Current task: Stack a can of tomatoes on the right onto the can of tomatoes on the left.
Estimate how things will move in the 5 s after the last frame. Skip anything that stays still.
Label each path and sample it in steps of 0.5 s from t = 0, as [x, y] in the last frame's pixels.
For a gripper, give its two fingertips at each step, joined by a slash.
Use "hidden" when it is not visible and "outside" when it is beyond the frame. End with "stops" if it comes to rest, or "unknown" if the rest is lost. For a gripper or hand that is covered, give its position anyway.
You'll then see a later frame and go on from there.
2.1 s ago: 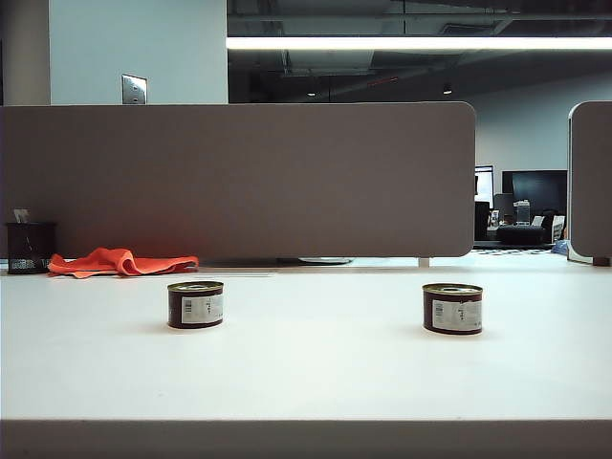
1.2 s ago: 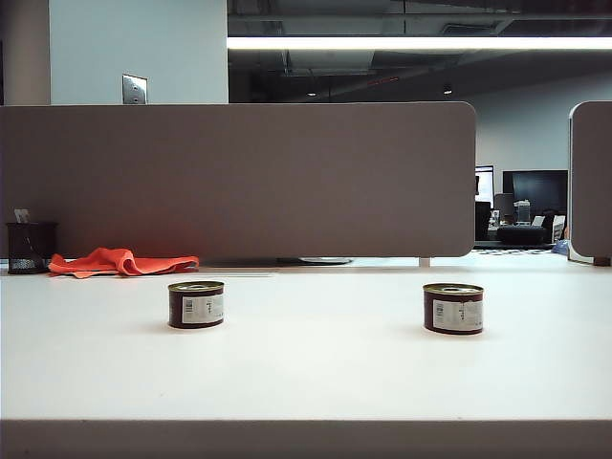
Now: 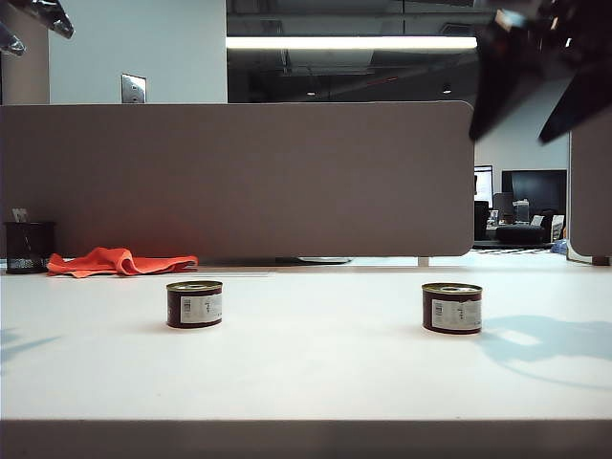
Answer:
dark tomato can with white label: [453, 308] [453, 308] [453, 308] [455, 308] [459, 306] [427, 273] [282, 180] [201, 250] [195, 269] stops
left gripper: [22, 53]/[71, 35] [24, 68]/[84, 48] [24, 65]/[88, 44] [24, 65]/[88, 44] [24, 65]/[88, 44] [22, 66]/[86, 46] [11, 73]/[77, 57] [6, 81]/[73, 65] [5, 81]/[73, 65] [4, 80]/[66, 64] [0, 68]/[33, 53]
right gripper: [473, 140]/[542, 142] [428, 218]/[493, 220] [419, 283]/[487, 285] [415, 291]/[481, 297] [434, 297]/[487, 302] [404, 265]/[456, 269] [259, 170]/[309, 175] [176, 242]/[228, 240] [167, 236]/[219, 236] [206, 165]/[233, 169] [312, 17]/[331, 30]

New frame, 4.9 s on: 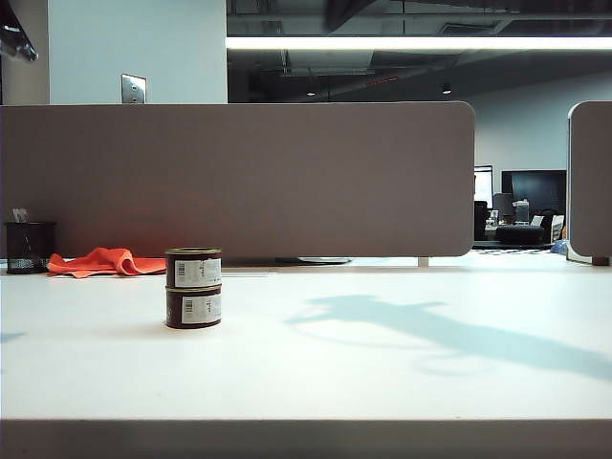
left gripper: [0, 73]/[35, 58] [0, 38]/[19, 21] outside outside outside outside outside outside outside outside outside

